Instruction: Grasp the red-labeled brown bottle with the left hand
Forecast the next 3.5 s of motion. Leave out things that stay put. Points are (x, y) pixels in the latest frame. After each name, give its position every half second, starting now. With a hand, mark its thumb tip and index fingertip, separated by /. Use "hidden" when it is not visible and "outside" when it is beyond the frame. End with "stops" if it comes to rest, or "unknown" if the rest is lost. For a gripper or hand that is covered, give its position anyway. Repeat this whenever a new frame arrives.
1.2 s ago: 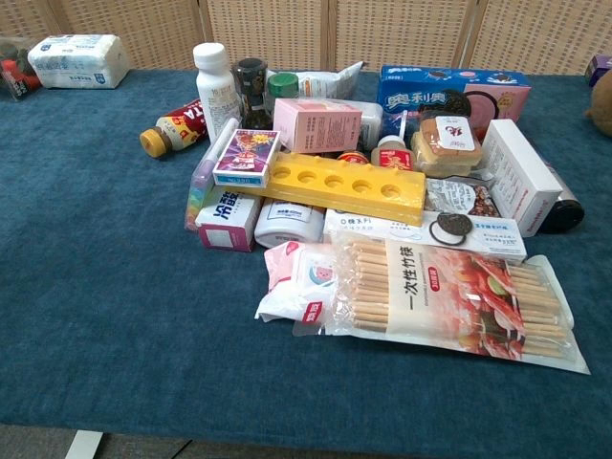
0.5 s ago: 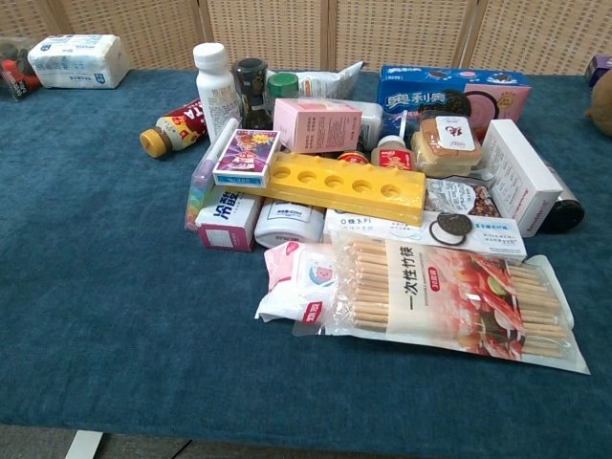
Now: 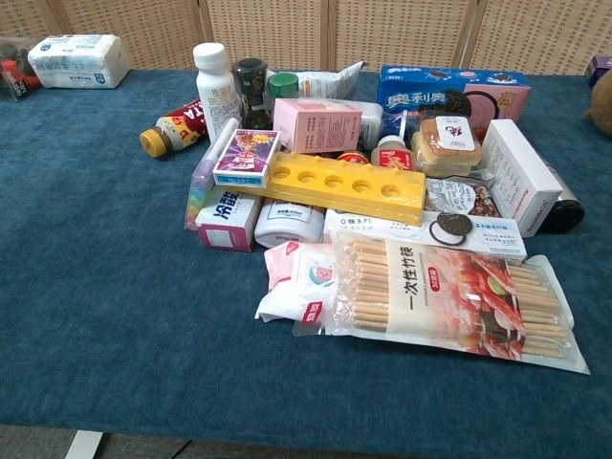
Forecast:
red-labeled brown bottle with yellow cap: (186, 124) (186, 124) (186, 124) (186, 124) (183, 120) (175, 109) (161, 64) hidden
five-fingered robot hand: outside (42, 152)/(53, 67) (137, 140)/(138, 66) (187, 143)/(182, 76) (193, 146)/(186, 92) (179, 126)/(171, 91) (160, 72)/(145, 37) outside

